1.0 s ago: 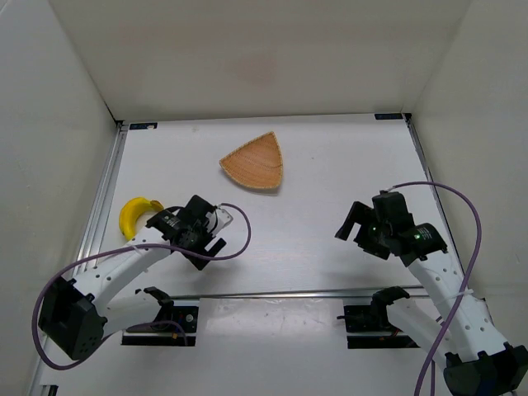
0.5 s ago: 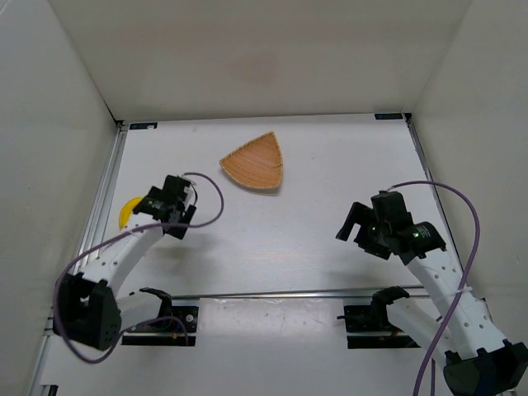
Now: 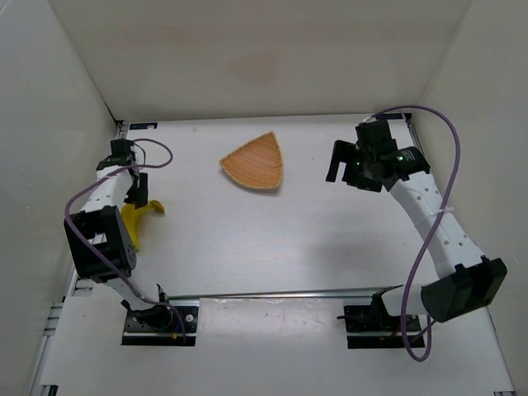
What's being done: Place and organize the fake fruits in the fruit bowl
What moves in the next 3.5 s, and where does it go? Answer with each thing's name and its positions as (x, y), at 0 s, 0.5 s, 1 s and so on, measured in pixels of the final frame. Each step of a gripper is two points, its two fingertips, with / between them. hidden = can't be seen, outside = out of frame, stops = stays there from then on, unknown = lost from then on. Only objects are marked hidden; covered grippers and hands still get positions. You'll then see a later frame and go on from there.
yellow banana: (135, 217) (137, 214) (184, 170) (246, 142) (256, 157) stops
left gripper: (142, 206)/(126, 203) (140, 213)/(126, 211) (190, 166)/(176, 172) (259, 129)/(245, 148) (269, 131)/(253, 153) (235, 144)/(221, 171) (171, 187)/(166, 216) (152, 199)/(149, 230)
right gripper: (330, 181)/(351, 185) (324, 195)/(346, 196) (325, 199)/(345, 202) (322, 182)/(341, 187) (324, 174)/(343, 180) (329, 195)/(350, 202) (334, 230)/(355, 238) (334, 242)/(357, 249)

